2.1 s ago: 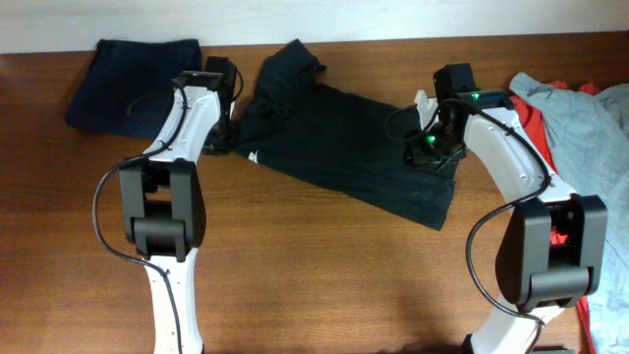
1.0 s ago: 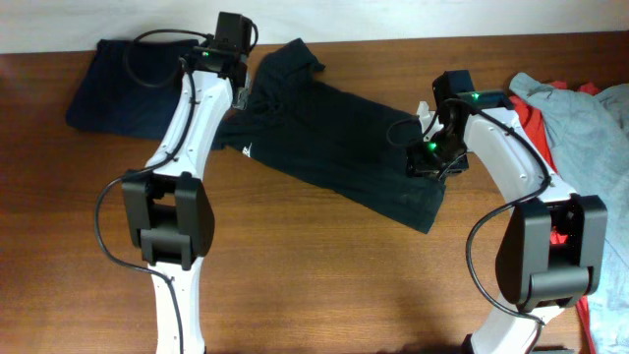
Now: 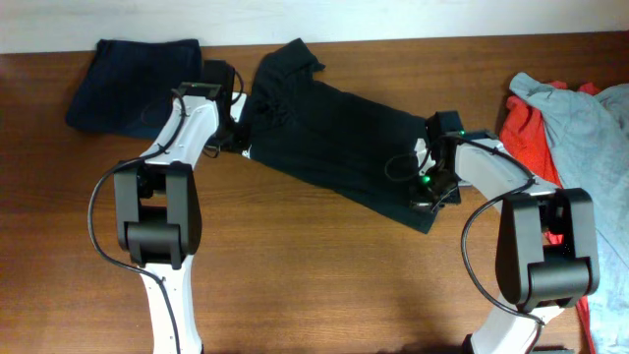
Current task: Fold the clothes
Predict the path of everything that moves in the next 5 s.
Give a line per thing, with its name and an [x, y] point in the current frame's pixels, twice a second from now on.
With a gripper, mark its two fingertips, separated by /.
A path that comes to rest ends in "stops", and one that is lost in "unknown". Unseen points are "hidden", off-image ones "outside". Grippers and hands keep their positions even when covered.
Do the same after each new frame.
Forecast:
dark green t-shirt: [338, 141] [343, 145] [359, 146] [363, 147] [363, 147] [363, 147] [359, 148] [355, 149] [342, 153] stops
robot's left gripper: [229, 147]/[234, 147] [213, 150]/[218, 152] [202, 156]/[210, 158] [193, 123]/[215, 126] [208, 131]/[220, 128] [233, 147]/[238, 146] [236, 152]/[245, 152] [228, 165]/[234, 165] [214, 188]/[219, 188] [204, 154]/[225, 154] [258, 143]/[258, 143]
robot's right gripper: [414, 206]/[415, 206] [424, 216]/[424, 216] [451, 211]/[452, 211] [438, 165]/[440, 165] [369, 137]/[370, 137] [360, 158]/[362, 157] [362, 161]/[363, 160] [365, 166]/[367, 165] stops

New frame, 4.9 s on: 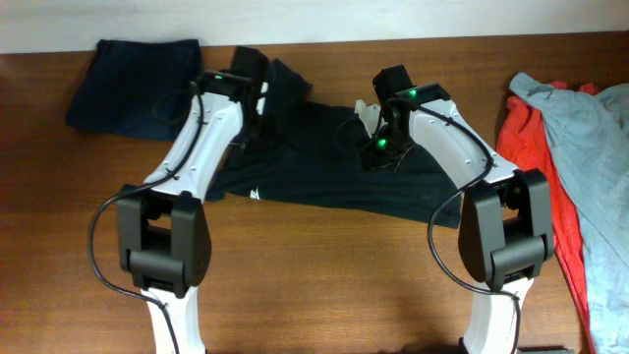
robot's left gripper: [253, 142]/[253, 142] [262, 149]/[262, 149] [266, 149]/[266, 149] [269, 115]/[269, 115] [264, 51]/[281, 55] [255, 43]/[275, 46] [264, 69]/[283, 71] [262, 71]/[280, 73] [260, 74]/[278, 76] [262, 76]/[269, 77] [264, 78]/[264, 78]
robot's right gripper: [364, 167]/[370, 164] [376, 171]/[383, 168] [382, 173]/[389, 171] [383, 173]/[390, 171] [392, 153]/[412, 151] [433, 123]/[456, 125] [435, 105]/[462, 107] [434, 108]/[462, 110] [431, 103]/[464, 106] [434, 112]/[455, 114] [443, 115]/[467, 120]

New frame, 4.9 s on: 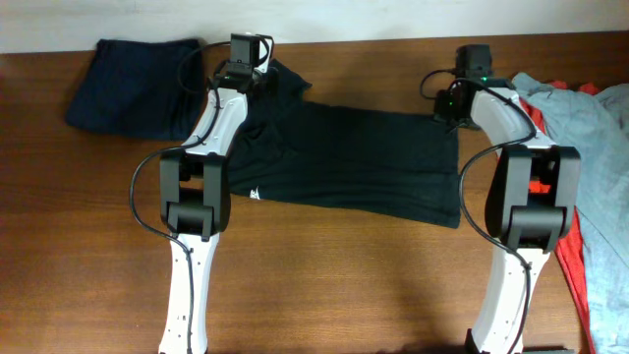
dark green t-shirt: [339, 154] [339, 154] [338, 154] [339, 155] [340, 157] [340, 162] [337, 170] [331, 176] [331, 181] stops
robot's left gripper: [264, 78]/[265, 78] [264, 78]/[264, 78] [263, 78]/[263, 78] [258, 70]/[258, 70] [249, 69]/[249, 69] [243, 100]/[243, 100] [241, 103]/[241, 103] [229, 98]/[229, 98] [228, 164]/[228, 164] [209, 181]/[209, 181] [211, 182]/[211, 182]
robot's right gripper: [441, 113]/[465, 118] [444, 116]/[463, 120] [445, 115]/[446, 115] [445, 117]/[445, 117] [449, 112]/[449, 112] [452, 126]/[452, 127] [452, 151]/[452, 151] [456, 159]/[456, 159] [455, 173]/[455, 173] [452, 190]/[452, 190] [453, 190]/[453, 190]

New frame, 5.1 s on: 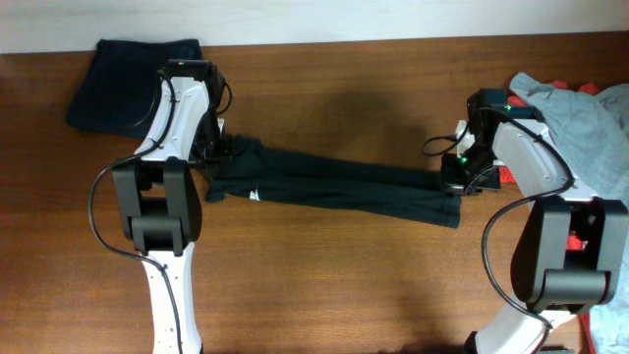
robot's left gripper: [212, 182]/[212, 182] [204, 181]/[218, 180] [204, 143]/[221, 141] [233, 151]/[233, 151] [239, 161]/[239, 161] [233, 157]/[233, 157] [231, 127]/[252, 129] [245, 131]/[262, 137] [247, 140]/[261, 145] [244, 145]/[250, 147] [219, 141]/[226, 142]
robot's right gripper: [453, 193]/[453, 193] [442, 195]/[465, 199] [429, 180]/[443, 183] [427, 185]/[428, 185] [420, 199]/[421, 199] stops

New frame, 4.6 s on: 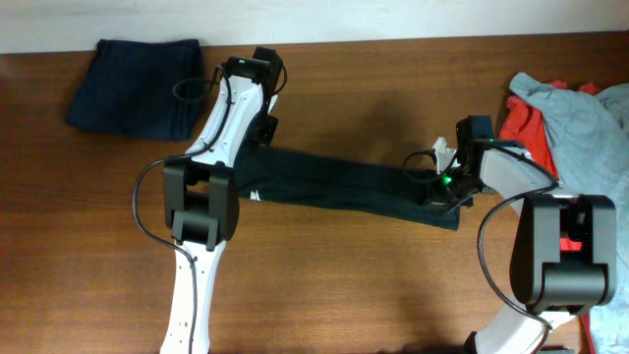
robot's left gripper: [243, 143]/[248, 145] [210, 142]/[218, 142] [184, 152]/[192, 152] [218, 119]/[229, 116] [213, 145]/[220, 143] [188, 127]/[193, 125] [222, 116]/[222, 116] [237, 132]/[237, 132] [246, 158]/[246, 158] stops
robot's right gripper: [423, 202]/[423, 202] [423, 202]/[423, 203] [423, 202]/[423, 202] [423, 202]/[423, 202] [423, 202]/[423, 202] [423, 202]/[423, 202] [423, 194]/[425, 194] [374, 180]/[379, 179] [365, 191]/[369, 189] [366, 200]/[370, 199] [370, 215]/[373, 214]

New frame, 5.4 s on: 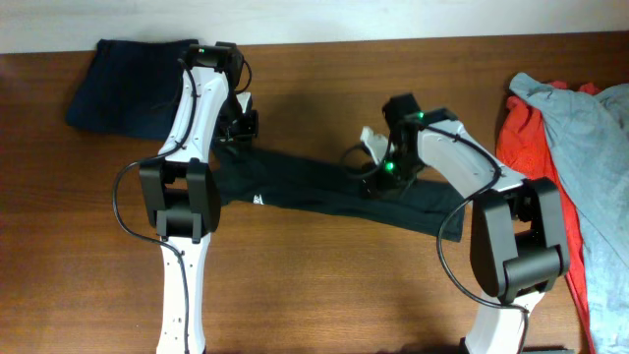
robot's left gripper: [238, 154]/[249, 153] [223, 152]/[265, 148] stops
robot's right gripper: [360, 194]/[373, 190] [364, 201]/[376, 194] [366, 196]/[369, 193] [366, 205]/[371, 201] [369, 205]/[370, 205] [366, 219]/[369, 217] [354, 207]/[363, 203] [386, 201]/[389, 200] [404, 226]/[404, 226] [400, 216]/[401, 216] [411, 229]/[412, 229]

